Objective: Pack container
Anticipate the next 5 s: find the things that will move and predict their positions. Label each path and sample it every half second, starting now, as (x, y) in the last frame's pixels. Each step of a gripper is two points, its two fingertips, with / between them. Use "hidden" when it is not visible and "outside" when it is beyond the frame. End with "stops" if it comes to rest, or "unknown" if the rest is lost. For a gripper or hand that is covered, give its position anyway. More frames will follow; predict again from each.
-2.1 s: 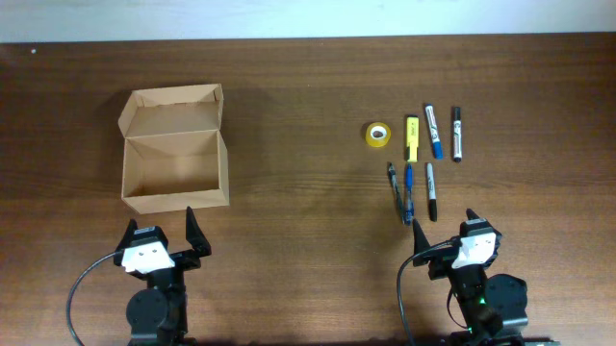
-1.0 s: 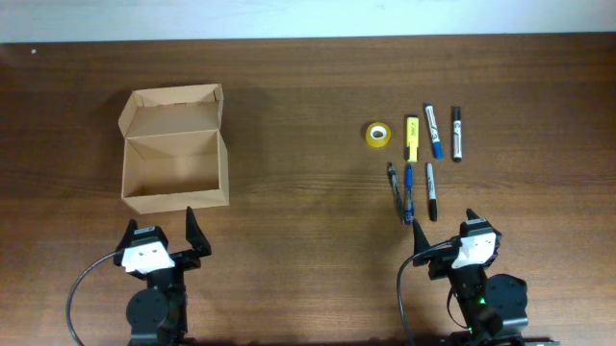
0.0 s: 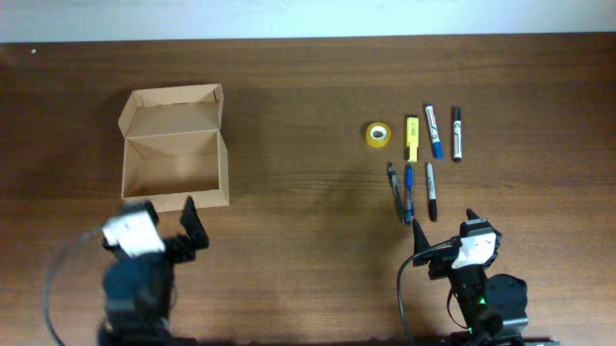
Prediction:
open cardboard box: (174, 149) (174, 149) (174, 149) (175, 150) (176, 153) (204, 145) (269, 120) (300, 130) (294, 134) (295, 138) (295, 139)
robot's left gripper: (135, 209)/(188, 196) (172, 114)/(221, 103) (221, 125)/(246, 117) (206, 144)/(236, 137) (219, 157)/(230, 155) (236, 146)/(236, 146) (325, 132)/(325, 132) (349, 146)/(349, 146) (339, 140)/(341, 140) (330, 142)/(347, 140) (317, 96)/(341, 96)

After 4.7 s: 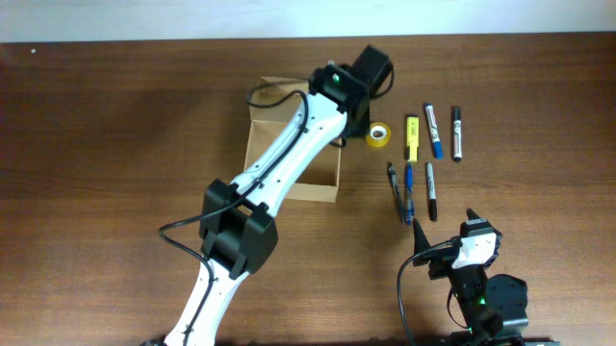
robot's left gripper: (331, 124)/(349, 123) (290, 82)/(316, 81) (167, 46)/(199, 38) (98, 81)/(153, 64) (118, 111)/(170, 98) stops
robot's right gripper: (417, 221)/(466, 211) (417, 221)/(466, 211) (413, 221)/(460, 212) (420, 193)/(471, 184) (401, 120)/(446, 116) (387, 128)/(421, 129) (382, 120)/(416, 118) (378, 131)/(411, 129) (377, 134)/(409, 131) (378, 133)/(409, 131) (369, 135)/(401, 131)

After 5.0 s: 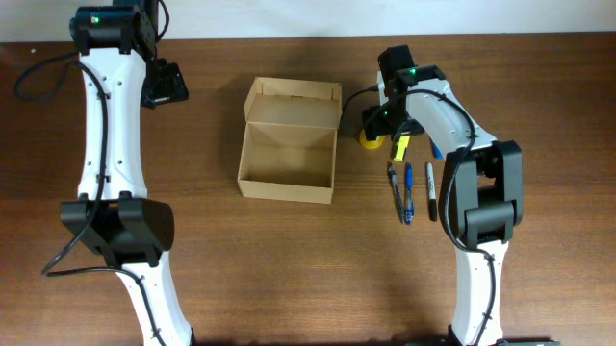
yellow tape roll: (372, 136) (371, 138) (371, 138) (372, 141) (373, 143) (377, 142) (381, 128) (359, 144) (357, 154) (357, 162) (357, 163)
robot's right gripper: (369, 135)/(401, 131) (371, 136)/(401, 132) (375, 127)/(395, 124) (374, 132)/(397, 128) (374, 144)/(397, 141) (385, 141)/(386, 140) (388, 128)/(388, 128) (373, 85)/(373, 85) (358, 86)/(358, 86) (379, 127)/(382, 126) (371, 145)/(379, 143)

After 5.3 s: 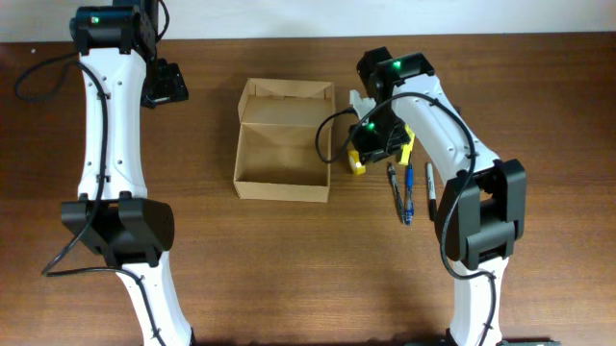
yellow tape roll: (356, 161) (357, 161) (358, 161) (359, 161) (365, 146) hidden hidden hidden hidden (283, 179) (283, 179)
robot's right gripper: (362, 162)/(370, 160) (350, 169)/(369, 163) (354, 175)/(367, 170) (360, 172)/(365, 171) (368, 159)/(371, 158) (378, 123)/(381, 122) (342, 120)/(345, 119) (295, 149)/(297, 147) (299, 173)/(302, 171) (298, 171)/(312, 160) (343, 85)/(367, 75)

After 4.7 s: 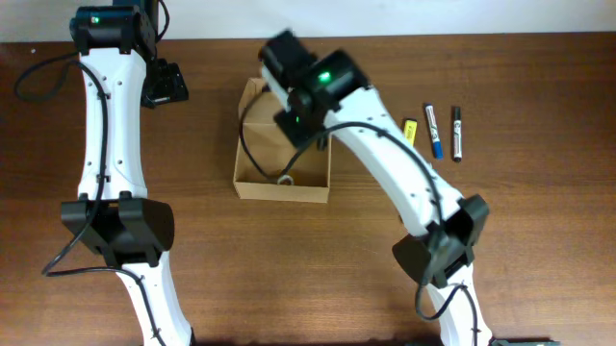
yellow highlighter: (408, 141) (408, 141) (408, 141) (407, 140) (406, 117) (405, 93) (346, 94) (295, 133) (291, 164) (298, 166) (300, 156)
robot's right gripper: (295, 127)/(313, 113) (406, 82)/(432, 79) (401, 135)/(423, 139) (395, 145)/(417, 150) (405, 150)/(408, 150) (406, 121)/(408, 121) (350, 95)/(352, 94) (296, 137)/(296, 135) (303, 174)/(303, 172) (292, 156)/(299, 139) (374, 68)/(394, 56)

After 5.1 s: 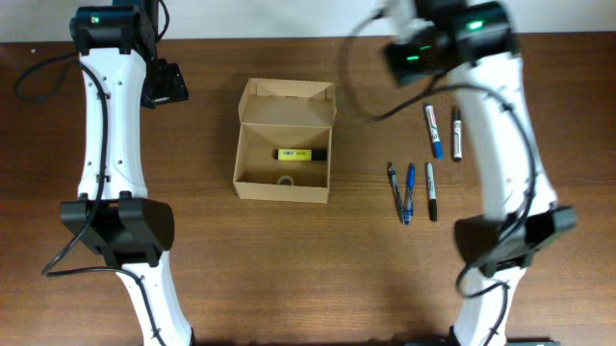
white marker with blue cap: (433, 131) (433, 131) (433, 131) (435, 131) (430, 128) (354, 44) (295, 136) (286, 170) (293, 165) stops
robot's right gripper: (397, 70)/(418, 60) (432, 119)/(451, 117) (424, 131)/(440, 130) (434, 137)/(437, 137) (428, 128)/(428, 128) (342, 79)/(343, 79) (296, 150)/(296, 150) (294, 175)/(295, 173) (284, 152)/(292, 132) (389, 67)/(416, 54) (453, 135)/(475, 136)

